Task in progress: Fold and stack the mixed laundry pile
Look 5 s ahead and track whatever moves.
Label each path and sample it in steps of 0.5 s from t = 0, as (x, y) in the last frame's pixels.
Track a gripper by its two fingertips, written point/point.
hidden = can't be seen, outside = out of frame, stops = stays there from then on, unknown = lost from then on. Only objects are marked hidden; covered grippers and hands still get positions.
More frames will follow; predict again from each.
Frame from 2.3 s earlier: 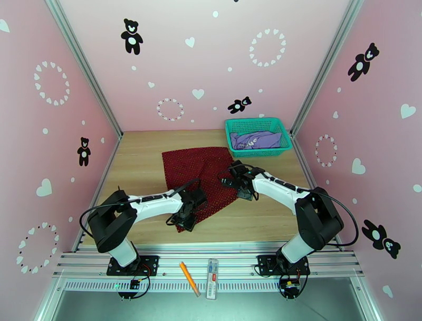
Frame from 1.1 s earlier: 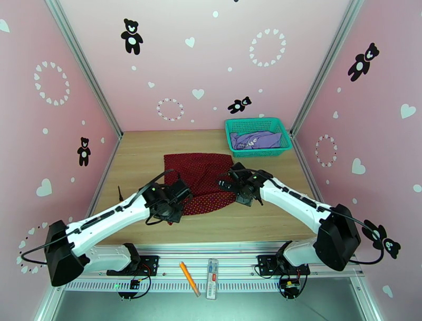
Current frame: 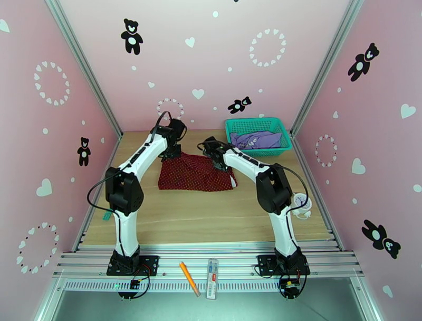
left gripper: (169, 156)/(172, 156) (169, 156)/(173, 156) (170, 162)/(179, 162) (171, 170)/(186, 170) (179, 174)/(193, 173) (181, 176)/(195, 175) (182, 177)/(196, 176) (183, 178)/(196, 177) (177, 177)/(191, 175) (171, 176)/(185, 174) (167, 178)/(181, 175)
right gripper: (219, 167)/(222, 168) (218, 167)/(222, 168) (224, 168)/(232, 169) (231, 169)/(245, 169) (226, 176)/(238, 179) (226, 176)/(235, 180) (230, 175)/(235, 178) (233, 174)/(236, 176) (225, 171)/(228, 172) (217, 168)/(220, 168) (208, 168)/(211, 168)

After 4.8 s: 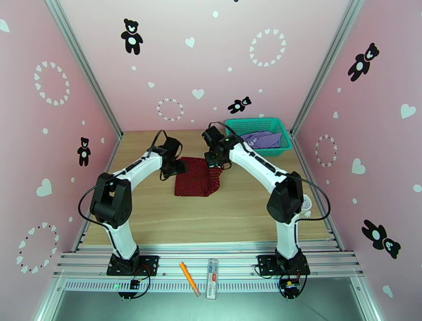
left gripper: (167, 176)/(182, 173) (165, 180)/(179, 177) (162, 183)/(175, 179) (152, 178)/(166, 174) (142, 172)/(157, 168) (157, 183)/(171, 177) (173, 194)/(185, 185) (185, 201)/(195, 191) (186, 195)/(192, 190) (184, 186)/(187, 184) (179, 184)/(182, 183)
right gripper: (212, 166)/(215, 166) (202, 171)/(204, 171) (193, 175)/(195, 174) (190, 173)/(194, 173) (187, 172)/(192, 171) (202, 177)/(210, 176) (216, 182)/(228, 181) (228, 186)/(242, 185) (230, 187)/(245, 186) (229, 187)/(243, 185) (219, 183)/(233, 180)

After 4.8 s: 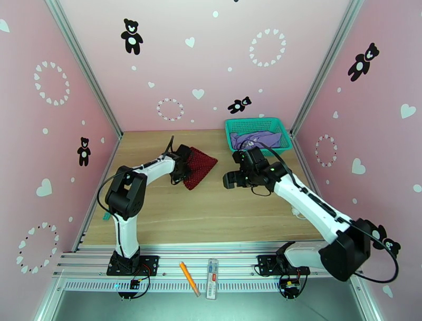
dark red polka-dot garment: (194, 166) (197, 184) (198, 186) (198, 186) (197, 185) (197, 183) (195, 166) (196, 148) (198, 145) stops
left gripper: (180, 178)/(183, 177) (178, 192)/(181, 191) (179, 194)/(181, 194) (179, 193)/(181, 193) (179, 191)/(182, 191) (180, 188)/(183, 188) (180, 171)/(183, 171) (181, 153)/(184, 153) (179, 141)/(184, 140) (175, 129)/(184, 127) (171, 122)/(183, 120)
right gripper: (225, 186)/(239, 184) (211, 178)/(222, 173) (206, 185)/(217, 178) (207, 185)/(214, 181) (208, 183)/(213, 181) (210, 182)/(213, 180) (207, 167)/(209, 166) (207, 154)/(210, 153) (208, 146)/(213, 146) (207, 138)/(217, 137) (212, 132)/(224, 132)

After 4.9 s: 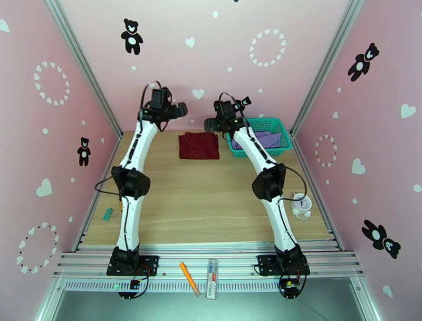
purple printed T-shirt: (256, 141) (256, 141) (256, 141) (256, 141) (256, 141) (256, 141) (256, 141) (256, 140) (256, 129) (232, 131) (210, 166)
left gripper: (171, 119)/(184, 117) (167, 136)/(181, 133) (164, 147)/(178, 145) (160, 148)/(175, 145) (159, 147)/(173, 145) (159, 147)/(173, 145) (161, 148)/(175, 145) (161, 148)/(175, 145) (155, 150)/(170, 146) (139, 161)/(153, 155) (133, 179)/(147, 171)
right gripper: (206, 131)/(219, 131) (233, 136)/(245, 137) (252, 142)/(259, 142) (258, 133)/(262, 133) (255, 128)/(264, 128) (254, 135)/(263, 135) (257, 144)/(261, 144) (260, 134)/(263, 134) (262, 106)/(265, 107) (244, 90)/(246, 92) (232, 124)/(235, 125)

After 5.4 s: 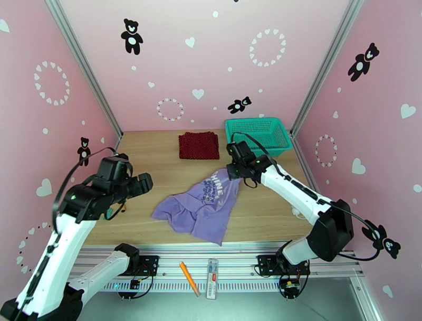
purple printed T-shirt: (202, 205) (208, 203) (211, 201) (212, 201) (207, 196) (185, 183) (190, 179) (194, 176) (195, 181) (196, 188) (196, 195)
left gripper: (135, 194)/(151, 187) (153, 209)/(167, 202) (152, 213)/(166, 205) (159, 204)/(162, 202) (155, 194)/(158, 192) (129, 157)/(132, 156) (109, 157)/(112, 156) (89, 157)/(92, 155) (103, 157)/(106, 155) (127, 157)/(130, 156) (150, 157)/(153, 156)
right gripper: (232, 174)/(235, 174) (229, 187)/(242, 182) (218, 232)/(228, 222) (213, 244)/(222, 236) (220, 226)/(222, 225) (249, 180)/(250, 183) (271, 158)/(272, 161) (292, 136)/(294, 140) (275, 136)/(277, 139) (248, 141)/(250, 143) (220, 146)/(223, 147)

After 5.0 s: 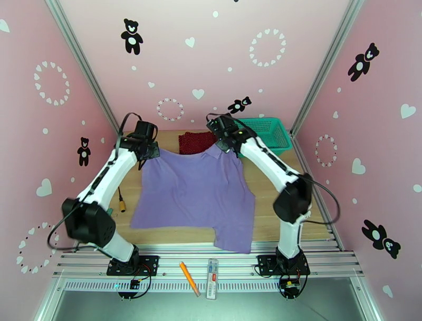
purple printed T-shirt: (196, 195) (195, 195) (194, 192) (193, 191) (193, 191) (193, 191) (193, 191) (193, 191) (192, 189) (191, 187) (189, 186)
left gripper: (150, 157)/(153, 156) (158, 159)/(161, 159) (157, 155)/(160, 155) (154, 154)/(163, 152) (149, 169)/(159, 165) (141, 194)/(151, 186) (134, 219)/(142, 208) (132, 228)/(138, 218) (131, 220)/(135, 213) (130, 207)/(132, 204) (129, 201)/(131, 199)
right gripper: (220, 146)/(223, 147) (213, 146)/(216, 147) (213, 143)/(216, 145) (211, 141)/(218, 146) (213, 153)/(223, 157) (218, 174)/(229, 173) (223, 194)/(236, 190) (226, 203)/(238, 197) (227, 215)/(239, 208) (229, 234)/(241, 226) (224, 250)/(235, 240)

